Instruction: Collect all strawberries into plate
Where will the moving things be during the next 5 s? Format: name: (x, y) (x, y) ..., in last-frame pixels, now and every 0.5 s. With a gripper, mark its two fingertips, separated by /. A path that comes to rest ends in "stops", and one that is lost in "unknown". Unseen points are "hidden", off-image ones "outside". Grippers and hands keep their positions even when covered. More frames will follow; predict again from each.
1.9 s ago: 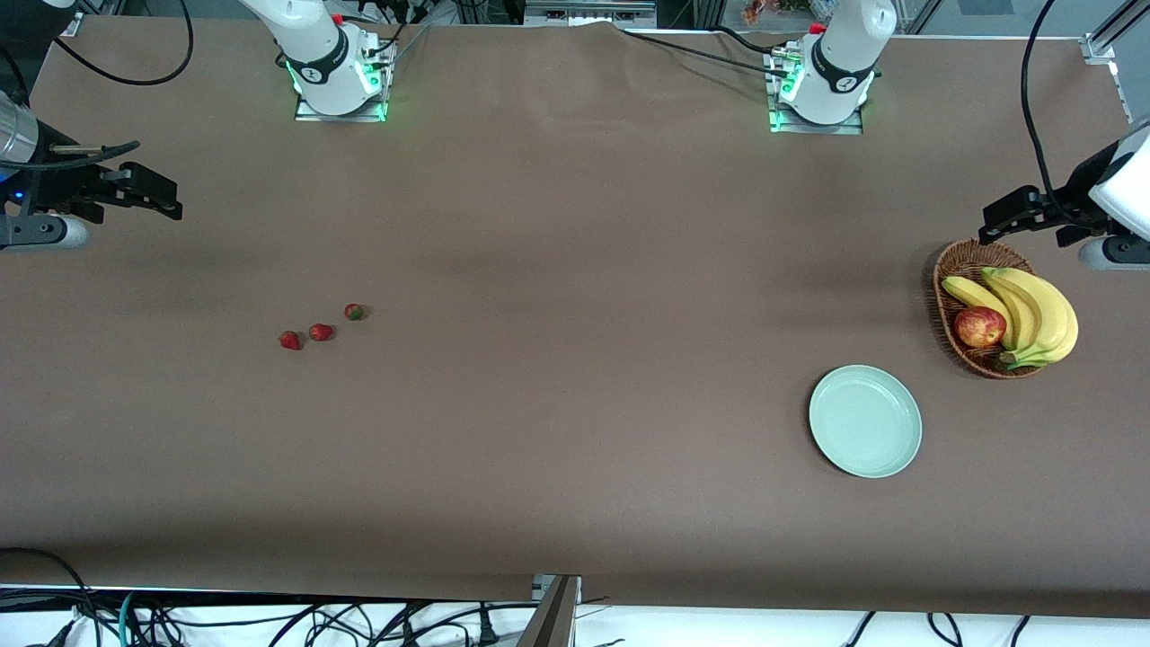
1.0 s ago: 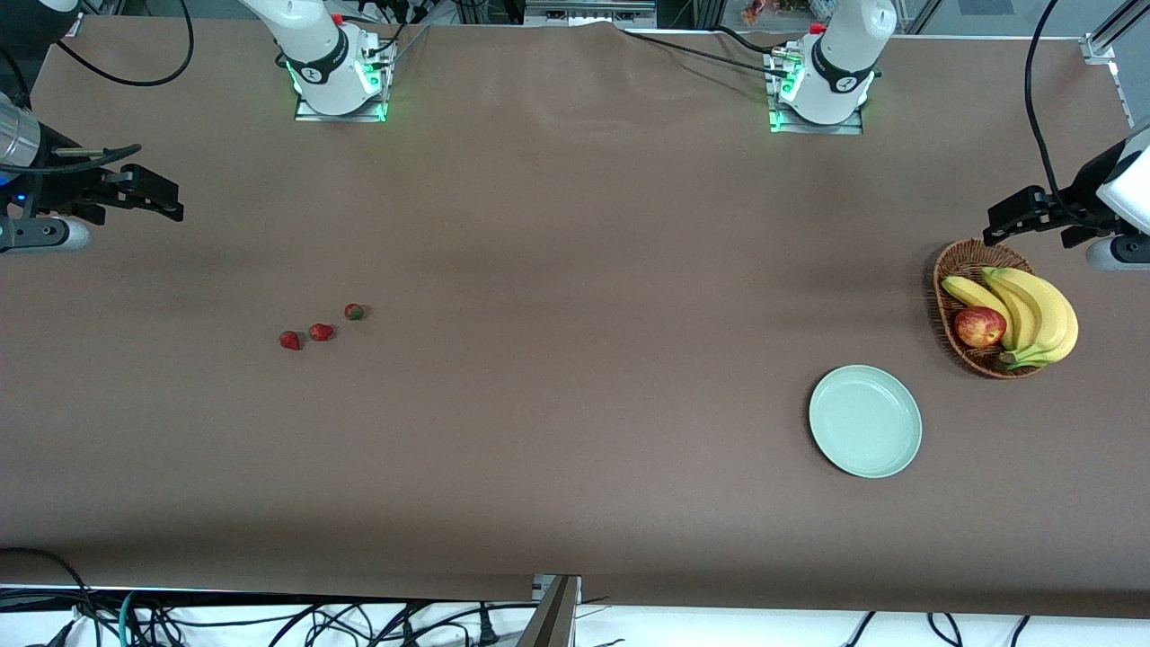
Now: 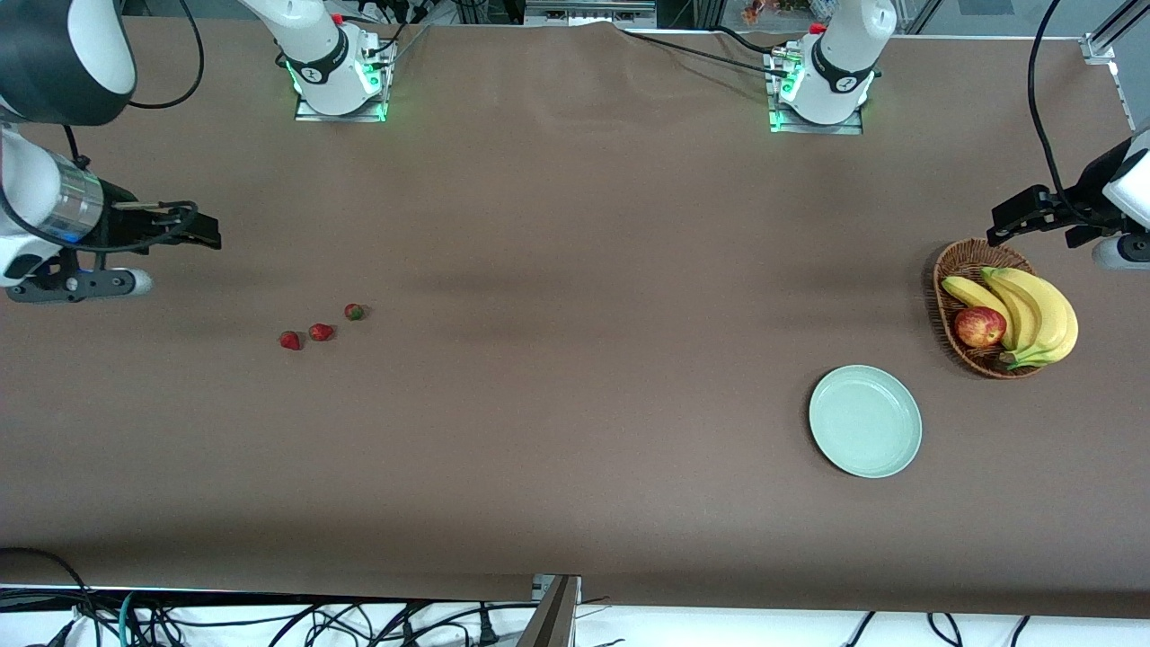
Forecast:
robot's right gripper: (151, 248)/(217, 243) (214, 279)/(277, 272) (261, 316)/(316, 309) (298, 316)/(348, 310) (315, 312)/(363, 306) (325, 310)/(371, 305) (329, 310)/(373, 305) (333, 312)/(376, 307) (343, 313)/(364, 311) (345, 315)/(361, 313) (423, 331)/(440, 331)

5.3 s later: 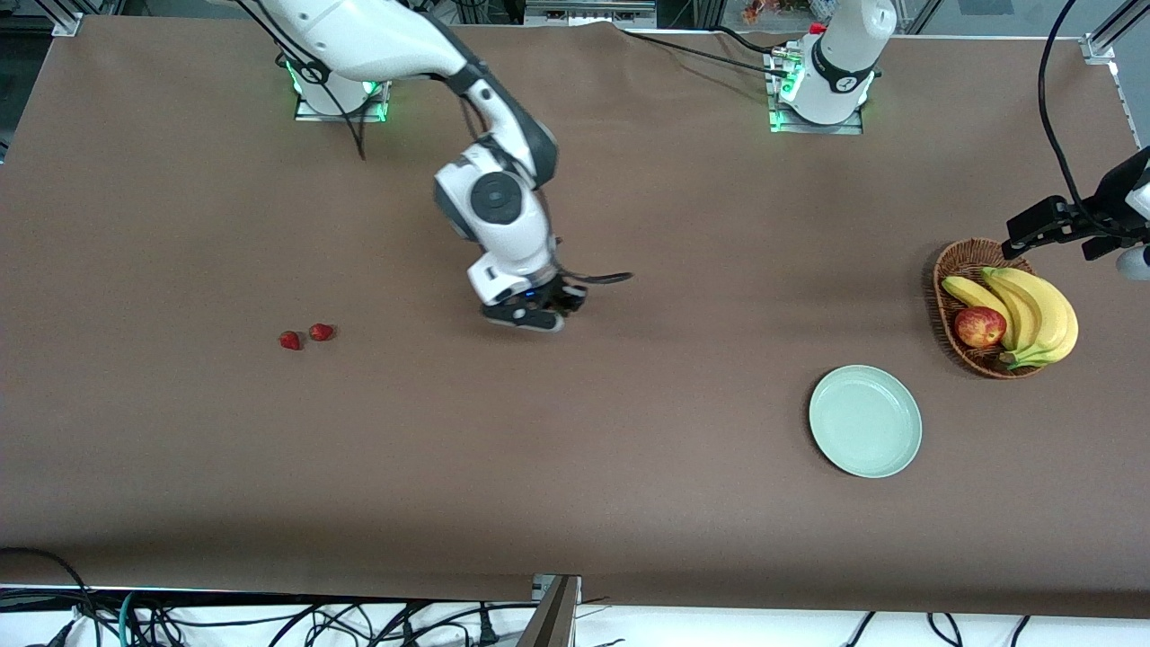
robot's left gripper: (1007, 252)/(1082, 252) (1005, 254)/(1080, 254) (1005, 254)/(1080, 254) (1006, 255)/(1081, 254) (1020, 255)/(1097, 253) (1012, 261)/(1087, 259) (1000, 266)/(1074, 265) (998, 267)/(1072, 267) (981, 271)/(1054, 272) (937, 267)/(1006, 263) (914, 276)/(979, 269)
robot's right gripper: (543, 311)/(560, 314) (624, 292)/(641, 295) (635, 293)/(655, 296) (576, 331)/(624, 336) (433, 380)/(483, 382) (332, 389)/(382, 387) (296, 369)/(346, 367) (292, 346)/(340, 344) (298, 333)/(344, 332) (301, 331)/(345, 330) (314, 332)/(335, 331)

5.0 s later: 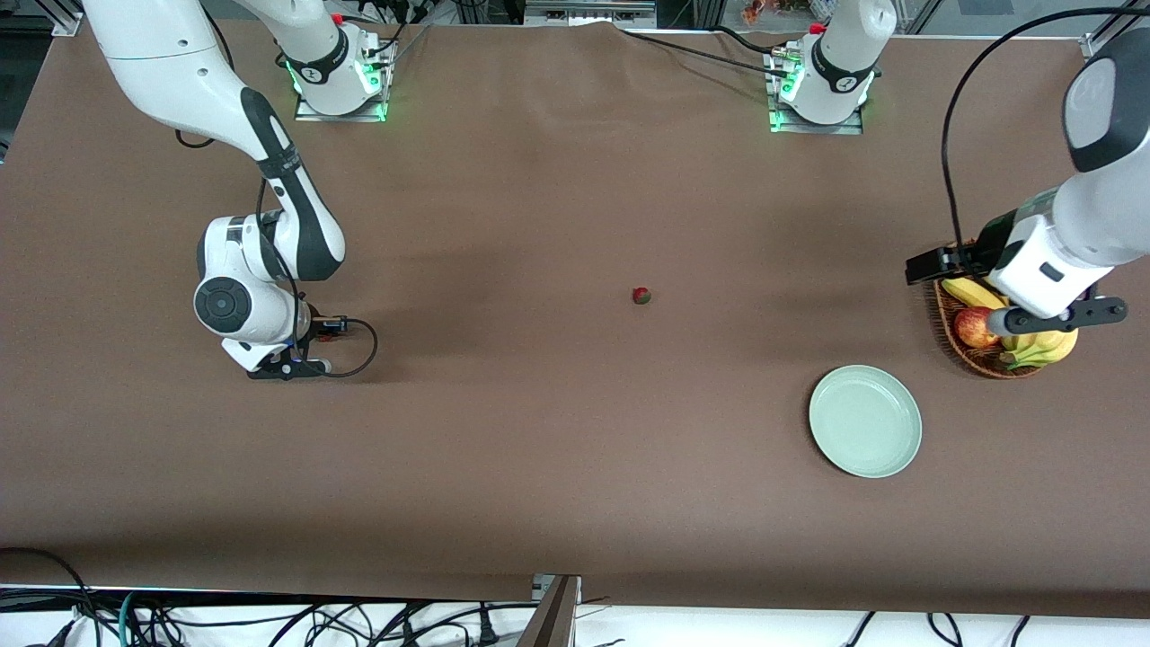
dark red strawberry with green top: (641, 295) (641, 295) hidden hidden hidden hidden hidden hidden (877, 406) (882, 458) (882, 458)
red strawberry: (322, 332) (323, 338) hidden hidden hidden hidden hidden (583, 308) (620, 306) stops
robot's left gripper: (909, 277)/(974, 269) (756, 325)/(811, 311) (627, 347)/(672, 331) (619, 315)/(662, 301) (617, 294)/(657, 282) (635, 296)/(650, 292) (698, 327)/(713, 324) (828, 359)/(845, 358) (863, 391)/(894, 393) (819, 389)/(869, 394) (689, 357)/(737, 351)
robot's right gripper: (314, 332)/(334, 331) (315, 337)/(334, 336) (381, 336)/(400, 338) (436, 327)/(455, 329) (452, 328)/(471, 331) (471, 327)/(489, 330) (508, 321)/(525, 325) (583, 302)/(599, 307) (610, 299)/(634, 305) (514, 345)/(561, 350) (335, 384)/(385, 379)

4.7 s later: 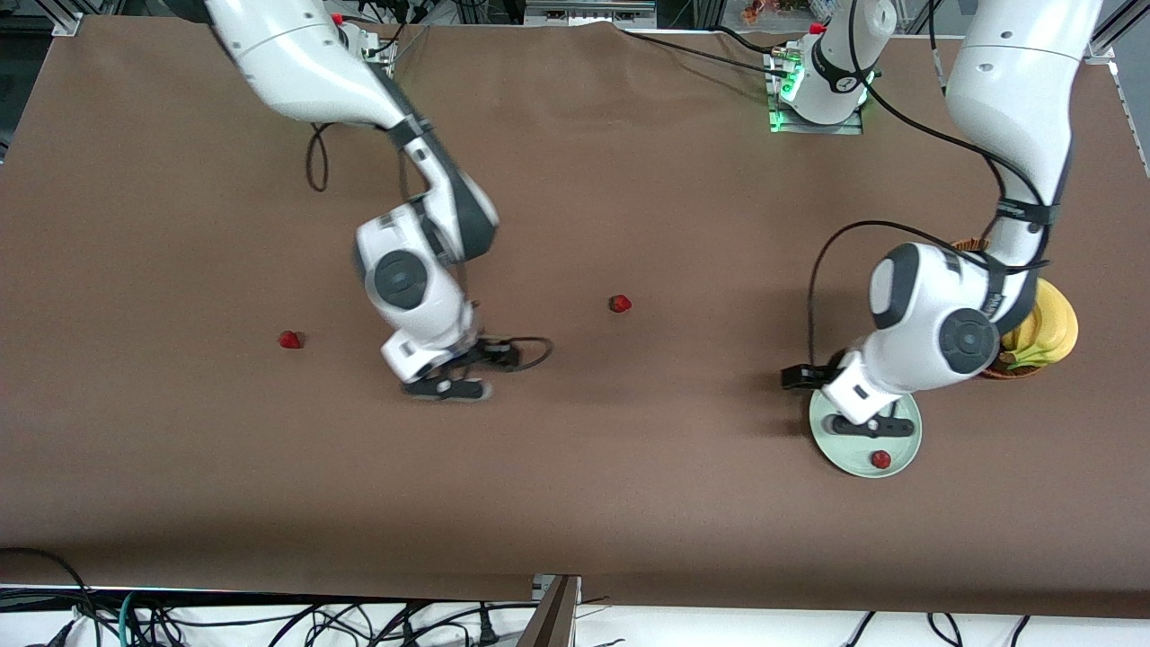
red strawberry: (620, 304) (620, 304) hidden hidden hidden hidden hidden (852, 401) (852, 399) hidden hidden
red strawberry: (291, 340) (291, 340) (291, 340) (291, 340) (291, 340) (291, 340) (332, 350) (404, 351) (525, 323) hidden hidden
robot's left gripper: (785, 384)/(833, 386) (631, 328)/(678, 318) (597, 311)/(641, 300) (601, 308)/(642, 299) (611, 303)/(629, 299) (663, 335)/(681, 333) (781, 373)/(801, 374) (843, 386)/(869, 391) (838, 398)/(890, 409) (828, 390)/(880, 403) (805, 378)/(857, 389)
robot's right gripper: (451, 366)/(500, 368) (301, 382)/(351, 375) (255, 365)/(305, 357) (257, 348)/(304, 341) (262, 345)/(304, 339) (275, 344)/(294, 341) (294, 355)/(311, 352) (395, 354)/(412, 354) (516, 321)/(532, 324) (591, 305)/(607, 308) (588, 312)/(624, 320)

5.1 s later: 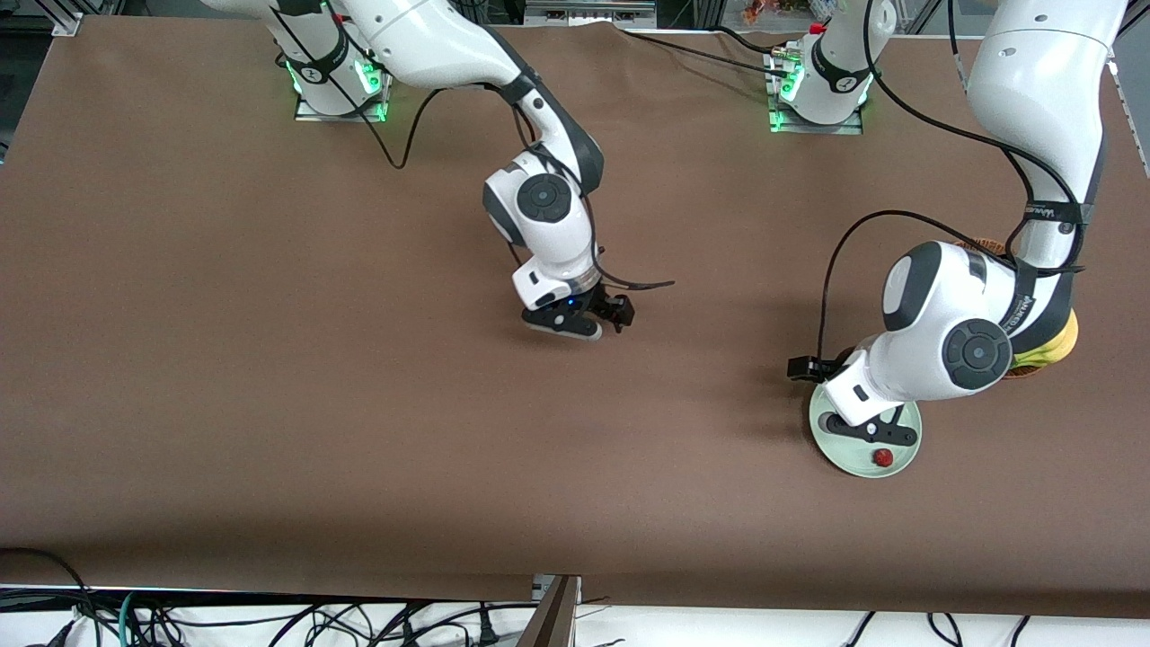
robot's left gripper: (797, 375)/(849, 385) (706, 345)/(758, 342) (606, 317)/(653, 306) (588, 317)/(632, 306) (583, 310)/(621, 299) (599, 311)/(614, 307) (660, 342)/(676, 338) (786, 388)/(805, 389) (843, 410)/(870, 417) (841, 411)/(894, 426) (906, 333)/(976, 349)
robot's right gripper: (574, 319)/(617, 328) (432, 359)/(489, 358) (281, 347)/(343, 345) (159, 304)/(228, 305) (106, 240)/(178, 243) (70, 221)/(143, 223) (78, 225)/(150, 227) stops

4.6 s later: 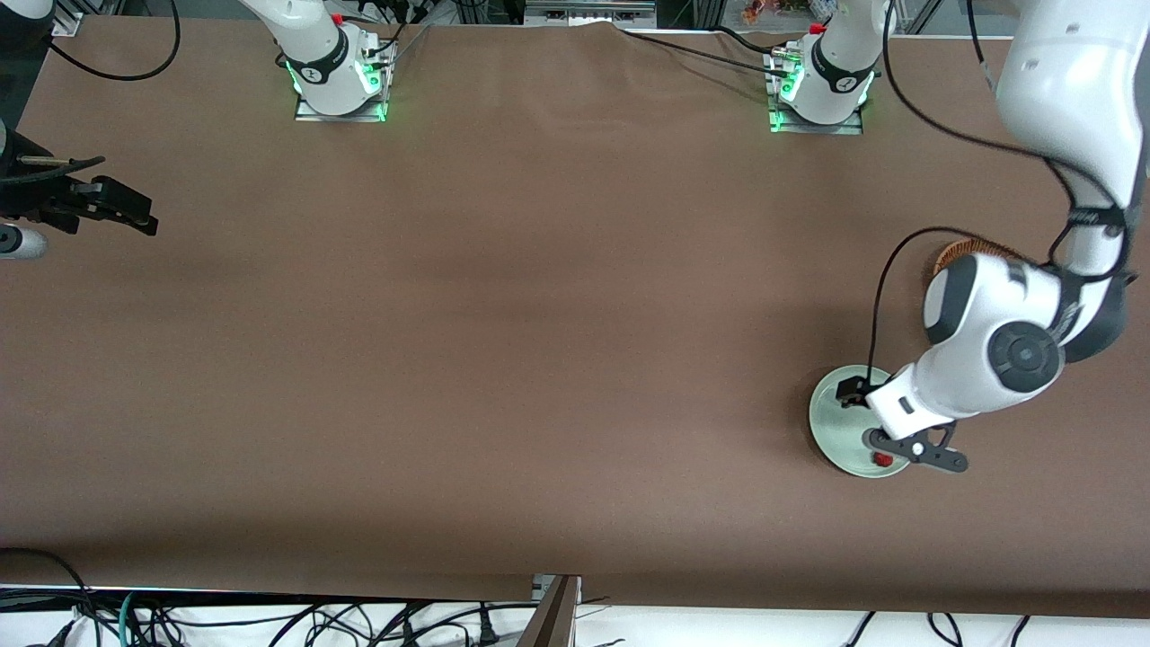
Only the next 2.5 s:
robot's left gripper: (848, 402)/(903, 419) (920, 307)/(995, 323) (943, 230)/(1023, 241) (965, 220)/(1042, 224) (977, 214)/(1054, 212) (988, 215)/(1064, 212)

